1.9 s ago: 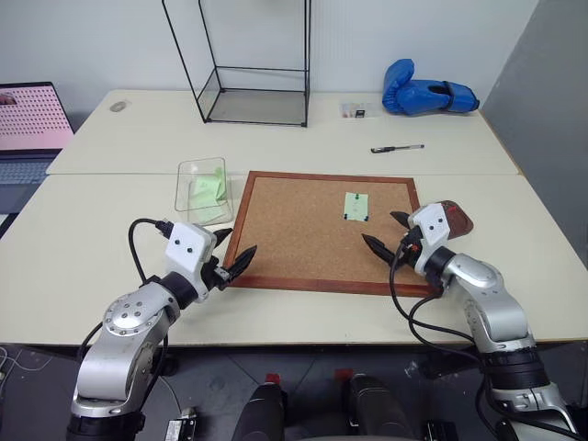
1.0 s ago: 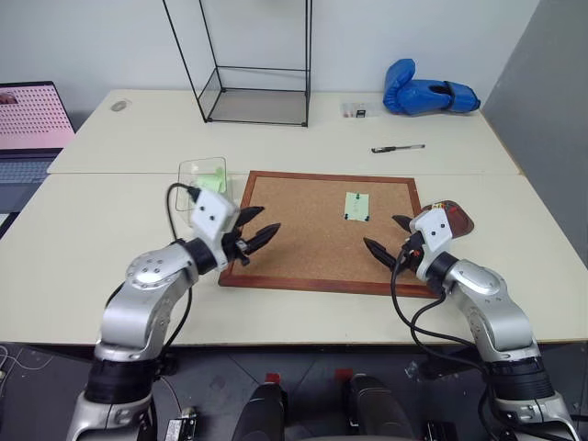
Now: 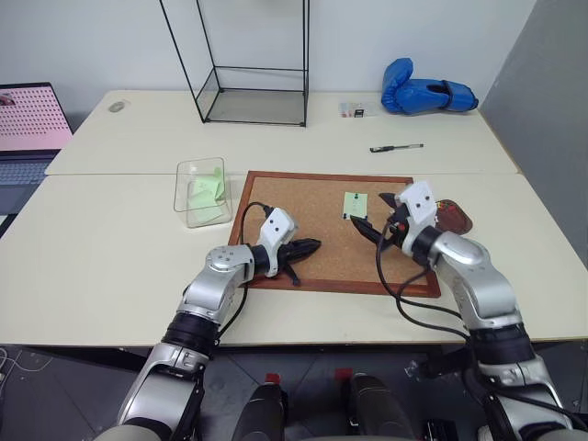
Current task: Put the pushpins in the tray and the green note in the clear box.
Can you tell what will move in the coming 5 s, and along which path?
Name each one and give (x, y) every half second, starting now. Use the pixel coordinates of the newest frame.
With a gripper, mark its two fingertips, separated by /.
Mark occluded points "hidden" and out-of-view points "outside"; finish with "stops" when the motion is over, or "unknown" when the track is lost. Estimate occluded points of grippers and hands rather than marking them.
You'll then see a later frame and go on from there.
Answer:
green pushpin: (356, 196) (357, 196) (355, 196) (353, 196) (355, 180) (422, 204) (441, 213) (441, 215) hidden (438, 214) (438, 214)
right gripper: (349, 215)/(378, 194) (345, 194)/(372, 179) (350, 196)/(361, 189) (352, 197)/(355, 194) (353, 180)/(356, 177) (421, 204)/(423, 201) (439, 214)/(442, 212) (436, 219)/(454, 206) (376, 218)/(398, 204) (354, 218)/(373, 208) (356, 216)/(362, 212)

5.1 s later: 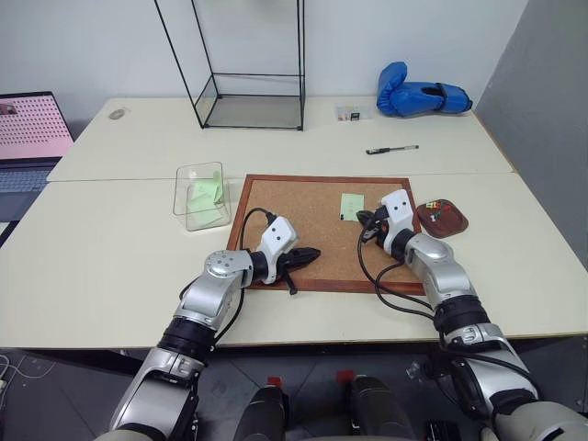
green paper note: (352, 207) (352, 207) (356, 207) (355, 207) (355, 207) (354, 207) (350, 205) (345, 203) (346, 203) (348, 199) (348, 192)
blue pushpin: (361, 218) (356, 198) (424, 186) (451, 220) hidden (455, 223) hidden (447, 221) stops
black pushpin: (342, 217) (342, 217) (345, 217) (345, 217) (345, 217) (344, 217) (340, 215) (334, 213) (334, 213) (333, 206) (332, 196)
right gripper: (357, 216)/(360, 213) (354, 197)/(356, 194) (422, 185)/(424, 182) (449, 220)/(452, 218) (444, 221)/(463, 208) (427, 210)/(454, 190) (372, 209)/(399, 189) (331, 221)/(352, 206) (329, 214)/(341, 206) (330, 206)/(333, 203) (328, 195)/(331, 192)

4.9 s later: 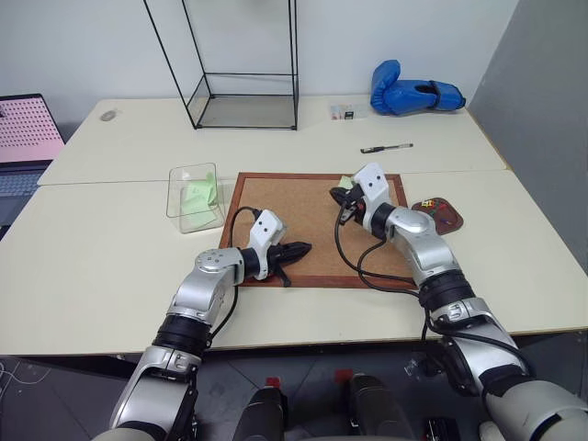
green paper note: (349, 190) (344, 198) (338, 206) (334, 212) (330, 217) (327, 221) (325, 223) (329, 230) (335, 232) (334, 230) (327, 220)
black pushpin: (333, 193) (328, 208) (324, 224) (321, 236) (318, 236) (318, 232) (343, 211) (414, 207) (447, 221) hidden (447, 225)
left gripper: (310, 243)/(311, 247) (322, 232)/(324, 235) (335, 221)/(336, 224) (345, 211)/(346, 214) (339, 214)/(340, 216) (333, 215)/(334, 218) (326, 212)/(328, 215) (333, 219)/(335, 222) (340, 220)/(342, 223) (340, 219)/(341, 222) (334, 209)/(335, 211)
right gripper: (329, 192)/(332, 189) (325, 208)/(327, 205) (321, 225)/(322, 221) (318, 238)/(319, 234) (315, 239)/(316, 235) (315, 233)/(316, 230) (341, 213)/(342, 209) (413, 208)/(415, 204) (445, 223)/(450, 219) (443, 226)/(460, 213) (441, 223)/(467, 201)

